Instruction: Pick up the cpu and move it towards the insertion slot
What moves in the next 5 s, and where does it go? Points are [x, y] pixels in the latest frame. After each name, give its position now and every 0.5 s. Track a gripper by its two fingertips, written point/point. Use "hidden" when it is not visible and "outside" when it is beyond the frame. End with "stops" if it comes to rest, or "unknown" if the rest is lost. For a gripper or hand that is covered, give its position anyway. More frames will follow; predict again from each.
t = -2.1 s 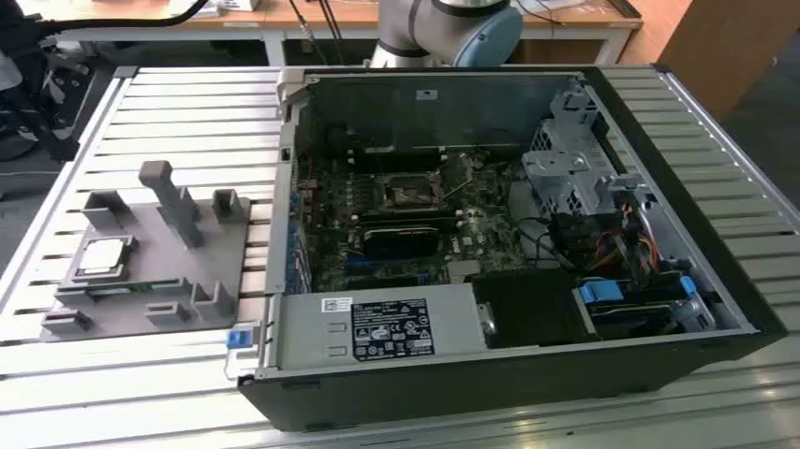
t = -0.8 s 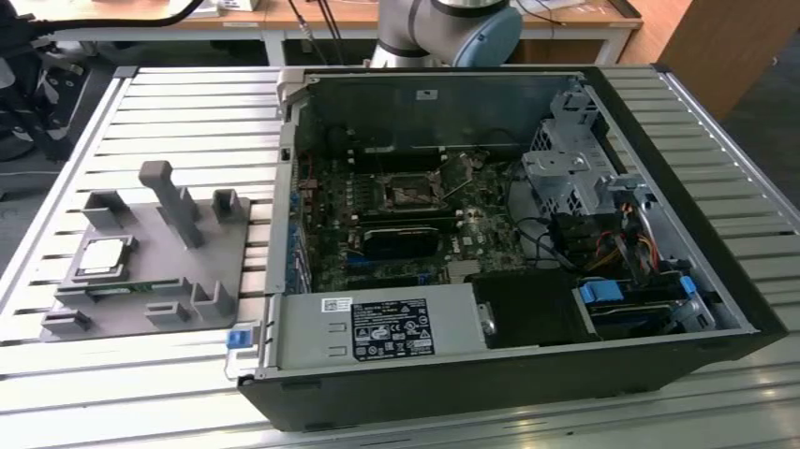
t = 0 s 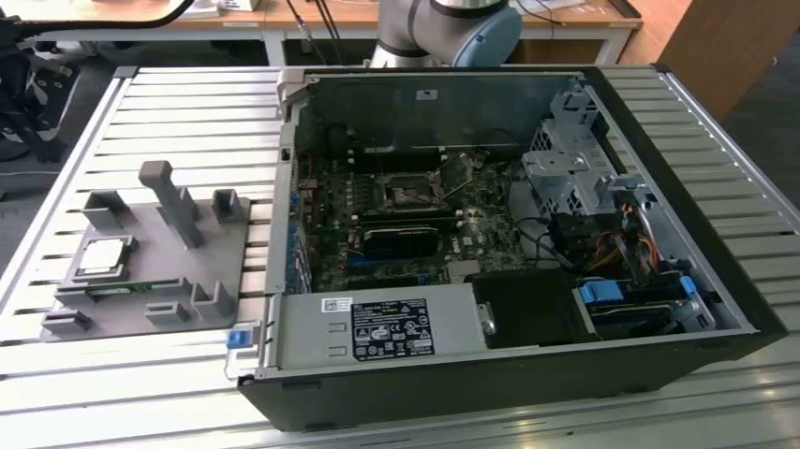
black two-finger gripper: [46, 161]/[58, 150] [41, 163]/[53, 151] [38, 164]/[51, 154] [36, 167]/[50, 157] [34, 171]/[51, 162] [33, 174]/[54, 167] [32, 178]/[58, 172] [31, 182]/[63, 178] [31, 186]/[67, 184] [31, 189]/[71, 188] [33, 192]/[72, 191]

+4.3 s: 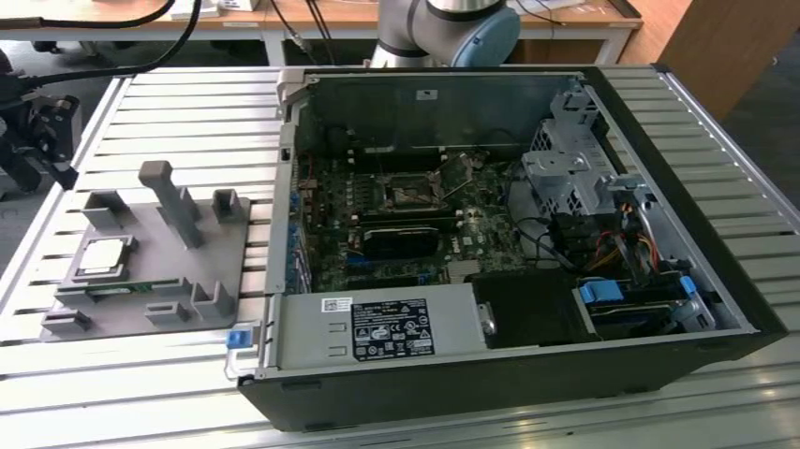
black two-finger gripper: [30, 188]/[70, 187] [32, 191]/[71, 190] [34, 194]/[73, 193] [36, 197]/[74, 196] [37, 200]/[76, 198] [38, 203]/[78, 201] [40, 206]/[79, 203] [43, 209]/[82, 207] [46, 213]/[85, 211] [37, 218]/[92, 215] [34, 223]/[97, 220]

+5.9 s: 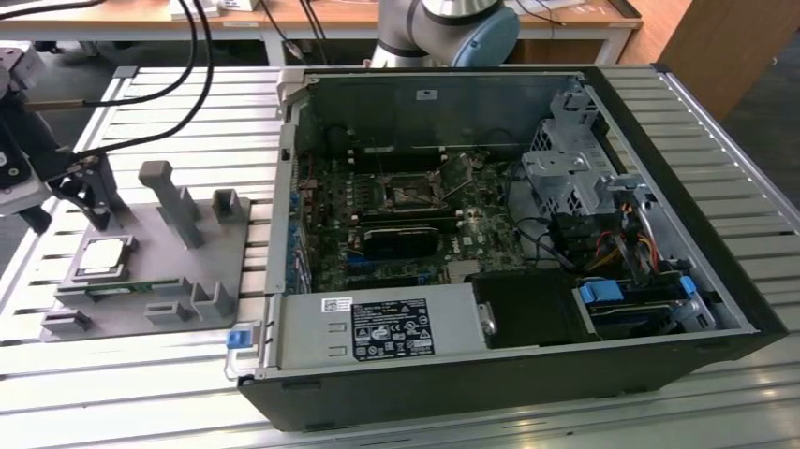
black two-finger gripper: [41, 231]/[102, 228] [44, 235]/[105, 232] [46, 239]/[106, 237] [49, 243]/[109, 240] [53, 248]/[111, 243] [55, 251]/[113, 246] [58, 253]/[115, 249] [60, 255]/[117, 251] [63, 256]/[120, 253] [66, 258]/[122, 254] [69, 259]/[125, 256]

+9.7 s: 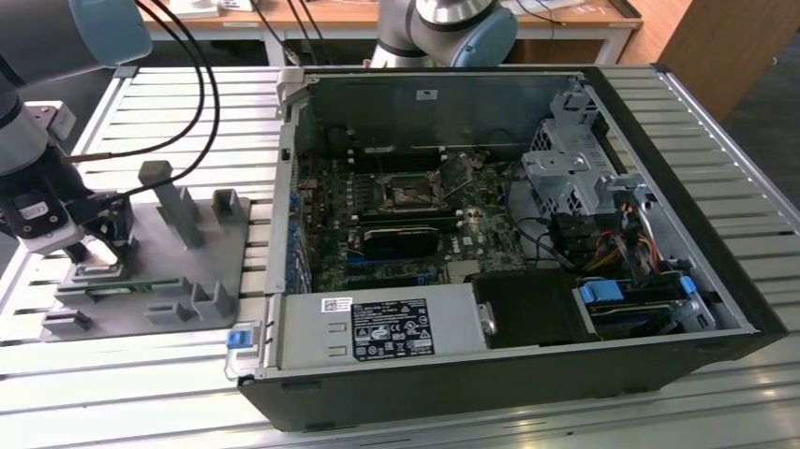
square silver CPU: [100, 253] [98, 251] [95, 249] [93, 246] [90, 243] [88, 240] [84, 236] [81, 233] [77, 229] [72, 225] [67, 221]
black two-finger gripper: [80, 261]/[121, 257] [78, 258]/[120, 255] [75, 256]/[118, 252] [73, 254]/[116, 251] [70, 252]/[114, 248] [67, 249]/[112, 245] [63, 245]/[109, 241] [59, 241]/[105, 238] [55, 237]/[102, 234] [51, 234]/[98, 230] [46, 229]/[94, 226]

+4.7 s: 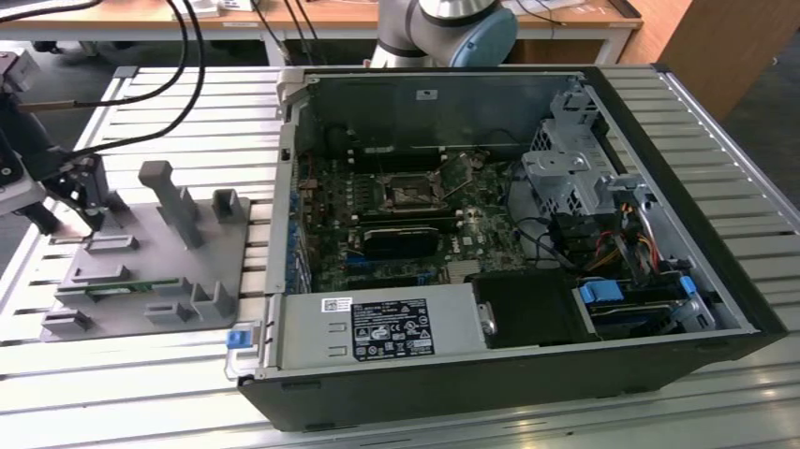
square silver CPU: [70, 223] [66, 219] [61, 214] [56, 210] [51, 205] [46, 200] [41, 196] [36, 191] [30, 184] [25, 178] [19, 171]
black two-finger gripper: [49, 232]/[96, 228] [44, 228]/[93, 224] [39, 223]/[89, 219] [34, 218]/[85, 215] [28, 213]/[80, 210] [23, 208]/[76, 205] [17, 203]/[71, 200] [11, 198]/[66, 195] [8, 191]/[61, 187] [4, 184]/[55, 180] [0, 177]/[50, 173]

